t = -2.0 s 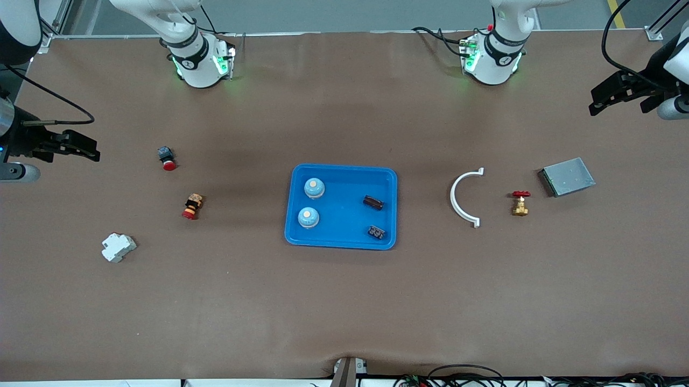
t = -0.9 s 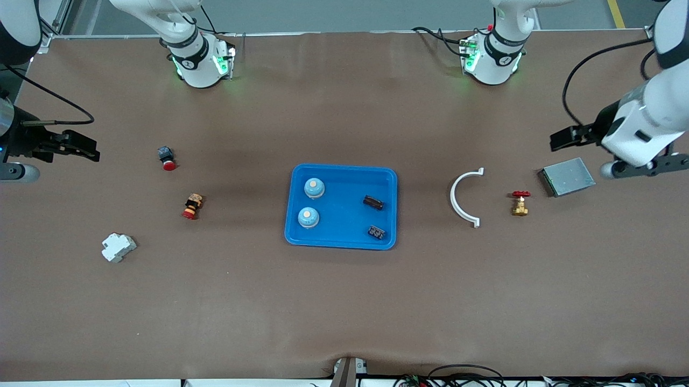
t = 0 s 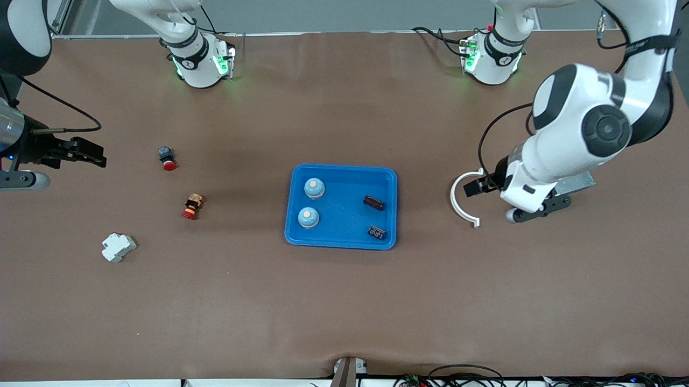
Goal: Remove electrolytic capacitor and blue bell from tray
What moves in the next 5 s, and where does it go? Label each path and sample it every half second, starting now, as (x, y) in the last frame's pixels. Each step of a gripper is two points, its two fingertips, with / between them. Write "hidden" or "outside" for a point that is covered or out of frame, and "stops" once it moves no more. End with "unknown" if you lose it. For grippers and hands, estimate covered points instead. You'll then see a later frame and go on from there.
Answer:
dark brown electrolytic capacitor: (374, 202) (374, 202) (374, 202) (374, 202) (374, 202) hidden hidden hidden hidden (486, 211) (484, 211)
robot's left gripper: (469, 193)/(501, 182) (434, 207)/(462, 192) (399, 206)/(423, 188) (372, 208)/(389, 189) (367, 207)/(377, 195) (366, 207)/(371, 201) (371, 214)/(377, 208) (422, 220)/(428, 213) (476, 217)/(482, 209) (482, 212)/(488, 204) (482, 214)/(498, 193)
robot's right gripper: (62, 165)/(104, 164) (92, 177)/(133, 174) (159, 175)/(198, 175) (209, 179)/(245, 179) (235, 177)/(269, 179) (250, 182)/(283, 184) (268, 184)/(298, 186) (288, 181)/(317, 182) (292, 186)/(320, 187) (298, 185)/(326, 186) (300, 186)/(327, 186)

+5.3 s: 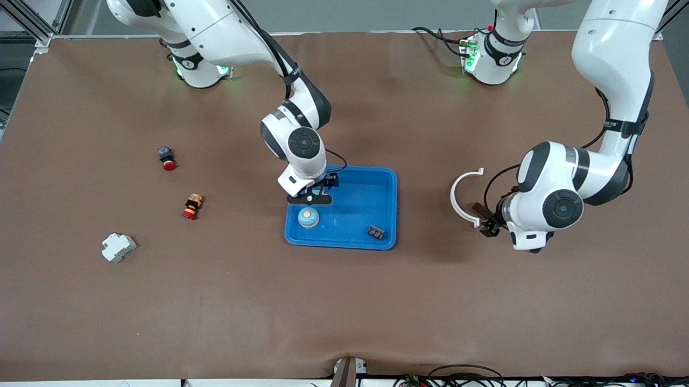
light blue bell: (314, 188) (314, 188) (314, 188) (314, 188) (305, 184) (295, 179) (246, 187) (191, 197) (152, 204) (151, 205) (158, 206)
black capacitor with grey stripe: (377, 232) (377, 232) (377, 232) (377, 232) (377, 232) (377, 232) (417, 231) (463, 230) (508, 226) (542, 219) (553, 215)
robot's left gripper: (484, 224)/(502, 200) (442, 227)/(463, 205) (409, 230)/(423, 214) (379, 235)/(390, 220) (366, 235)/(377, 221) (369, 235)/(376, 226) (374, 236)/(380, 228) (437, 233)/(445, 225) (507, 225)/(516, 218) (547, 213)/(557, 209) (548, 213)/(558, 210)
robot's right gripper: (301, 186)/(328, 186) (302, 186)/(329, 186) (302, 187)/(329, 187) (307, 188)/(326, 188) (307, 187)/(326, 187) (284, 176)/(305, 173) (197, 187)/(220, 177) (143, 199)/(163, 186) (144, 210)/(162, 197) (139, 210)/(157, 196) (149, 212)/(166, 199)

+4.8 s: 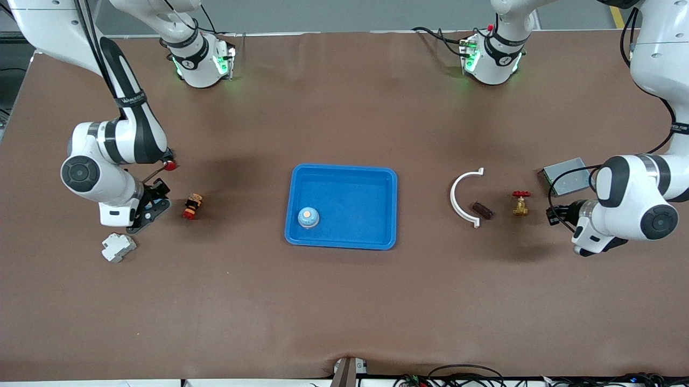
robot's left gripper: (549, 212)/(559, 209) (546, 212)/(557, 209) (545, 220)/(573, 211) (562, 222)/(594, 213) (584, 212)/(619, 202) (595, 204)/(633, 194) (595, 184)/(636, 175) (591, 137)/(633, 129) stops
robot's right gripper: (147, 211)/(164, 198) (150, 211)/(167, 198) (152, 218)/(168, 205) (152, 219)/(168, 206) (144, 217)/(167, 198) (155, 198)/(183, 184) (187, 189)/(219, 182) (234, 177)/(266, 175) (257, 183)/(288, 184) (274, 194)/(303, 195) (278, 199)/(307, 200)

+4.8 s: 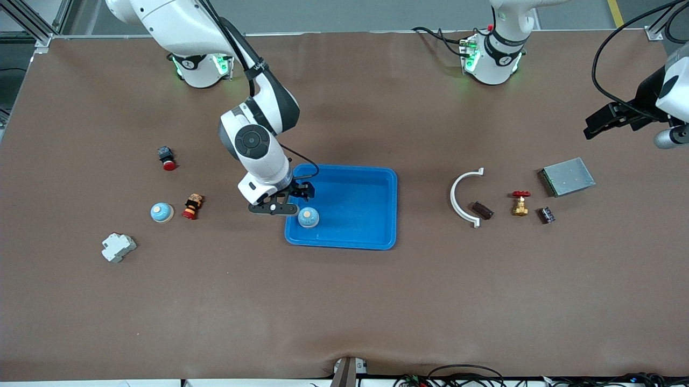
light blue bell: (308, 217) (308, 217) (308, 217) (308, 217) (308, 217) (308, 217) (308, 217) (309, 216) (293, 218) (257, 221) (234, 222)
robot's left gripper: (588, 135)/(630, 127) (589, 136)/(631, 128) (587, 137)/(629, 129) (585, 138)/(627, 130) (578, 132)/(620, 126) (578, 129)/(621, 123) (585, 128)/(629, 121) (576, 119)/(621, 114) (578, 121)/(624, 120) stops
robot's right gripper: (277, 197)/(306, 198) (284, 205)/(313, 207) (294, 210)/(323, 212) (294, 213)/(322, 214) (294, 215)/(322, 215) (295, 217)/(322, 218) (300, 219)/(318, 219) (301, 220)/(320, 220) (297, 214)/(317, 212) (253, 224)/(274, 218) (216, 227)/(235, 218)

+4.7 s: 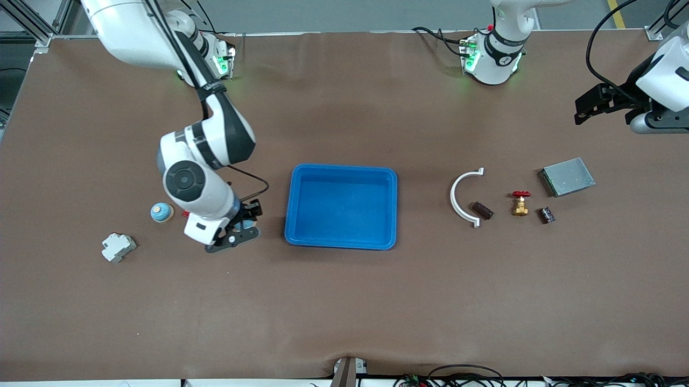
light blue bell: (243, 223) (229, 222) (215, 221) (211, 220) (214, 220) stops
robot's right gripper: (234, 225)/(255, 218) (212, 230)/(230, 219) (205, 228)/(221, 215) (205, 226)/(220, 213) (208, 226)/(222, 212) (208, 227)/(223, 212) (201, 229)/(222, 208) (195, 222)/(221, 205) (179, 199)/(211, 191) (119, 185)/(156, 182) (67, 168)/(109, 168)

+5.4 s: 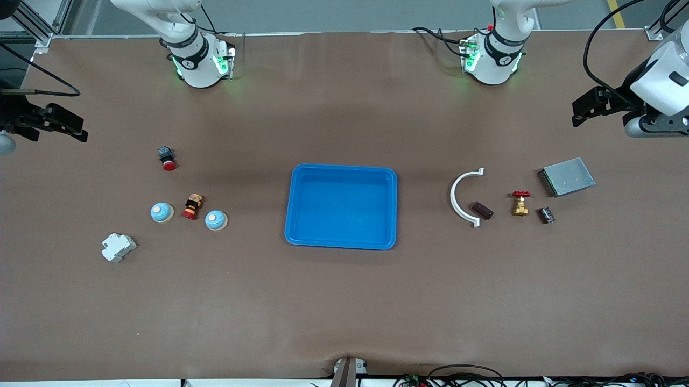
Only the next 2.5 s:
robot's left gripper: (575, 123)/(622, 123) (576, 124)/(622, 124) (585, 125)/(631, 124) (585, 124)/(632, 123) (589, 118)/(636, 117) (590, 116)/(637, 115)

